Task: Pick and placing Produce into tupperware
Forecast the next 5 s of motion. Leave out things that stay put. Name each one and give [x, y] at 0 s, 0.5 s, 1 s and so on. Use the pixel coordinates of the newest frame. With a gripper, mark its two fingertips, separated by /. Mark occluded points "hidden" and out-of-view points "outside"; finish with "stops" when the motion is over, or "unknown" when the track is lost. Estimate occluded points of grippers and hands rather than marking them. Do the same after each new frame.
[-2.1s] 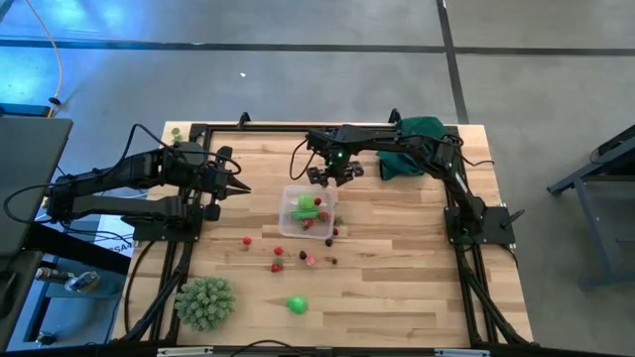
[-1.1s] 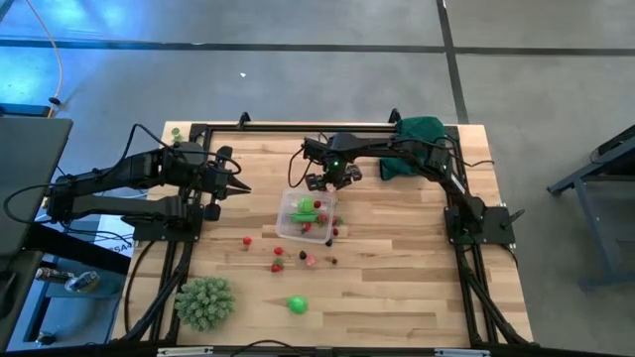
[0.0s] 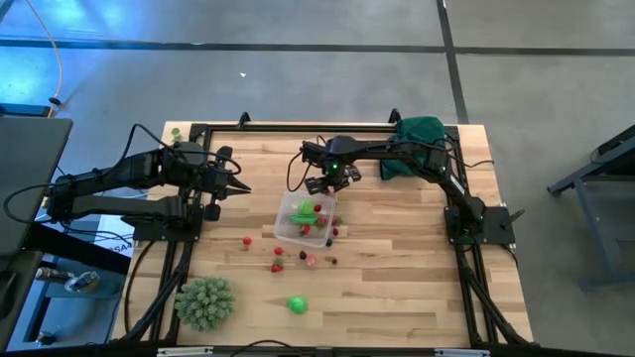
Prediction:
robot's right gripper: [324, 195]/[332, 193] [325, 195]/[332, 193] [325, 183]/[331, 181] [321, 186]/[322, 179] [307, 208]/[307, 200] [313, 210]/[314, 203] [317, 214]/[317, 208] [317, 214]/[318, 208] [318, 215]/[320, 208] [318, 216]/[320, 205] [312, 213]/[313, 201]

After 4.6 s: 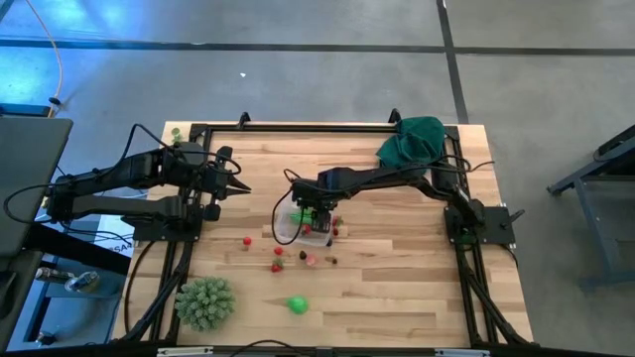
robot's right gripper: [317, 215]/[319, 204] [311, 212]/[311, 201] [308, 200]/[309, 190] [309, 197]/[310, 187] [323, 198]/[325, 188] [345, 227]/[347, 218] [343, 257]/[342, 247] [333, 266]/[333, 256] stops

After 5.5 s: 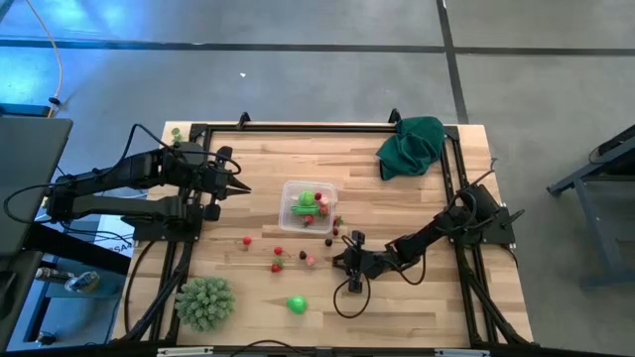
small dark berry: [333, 261] [329, 246] [325, 231] hidden hidden hidden hidden hidden [319, 205] stops
robot's right gripper: [333, 266]/[333, 260] [332, 265]/[333, 262] [324, 244]/[324, 240] [312, 208]/[312, 205] [314, 204]/[315, 201] [315, 203]/[316, 198] [314, 203]/[315, 196] [308, 205]/[308, 197] [308, 216]/[309, 208] [317, 238]/[319, 229] [343, 228]/[344, 220]

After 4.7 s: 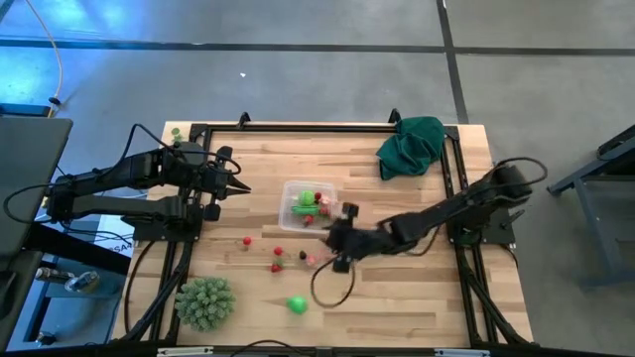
robot's right gripper: [320, 239]/[321, 230] [347, 224]/[349, 217] [339, 227]/[343, 214] [334, 226]/[338, 214] [330, 228]/[335, 216] [331, 227]/[335, 216] [331, 227]/[334, 218] [331, 227]/[334, 220] [333, 224]/[336, 217] [339, 223]/[342, 216] [338, 221]/[341, 214]

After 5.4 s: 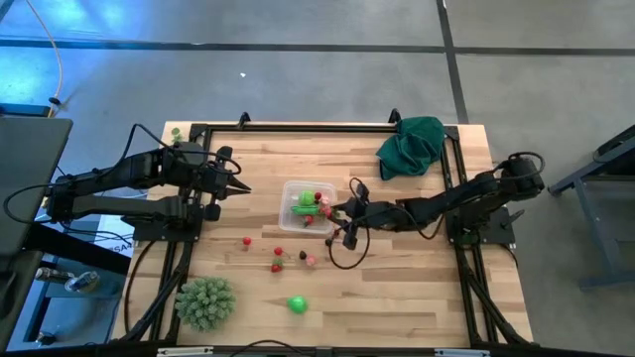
robot's right gripper: [328, 216]/[330, 208] [314, 204]/[317, 196] [316, 202]/[319, 195] [316, 203]/[318, 196] [315, 204]/[319, 193] [311, 204]/[315, 192] [318, 205]/[321, 193] [341, 220]/[345, 208] [340, 237]/[342, 225] stops

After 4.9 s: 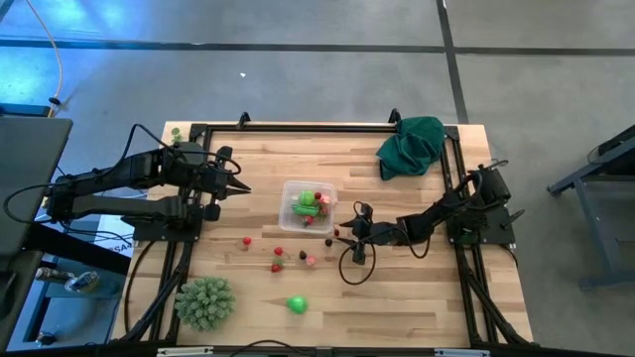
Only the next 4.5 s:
dark red raspberry: [336, 233] [336, 233] [336, 233] [336, 233] [336, 233] [336, 233] [336, 232] [336, 230] [330, 223] [320, 211]
robot's right gripper: [336, 238]/[339, 227] [333, 236]/[336, 224] [334, 238]/[337, 227] [334, 238]/[337, 227] [334, 236]/[336, 229] [334, 235]/[335, 231] [334, 236]/[335, 231] [334, 233]/[335, 228] [332, 227]/[333, 222] [318, 217]/[319, 211]

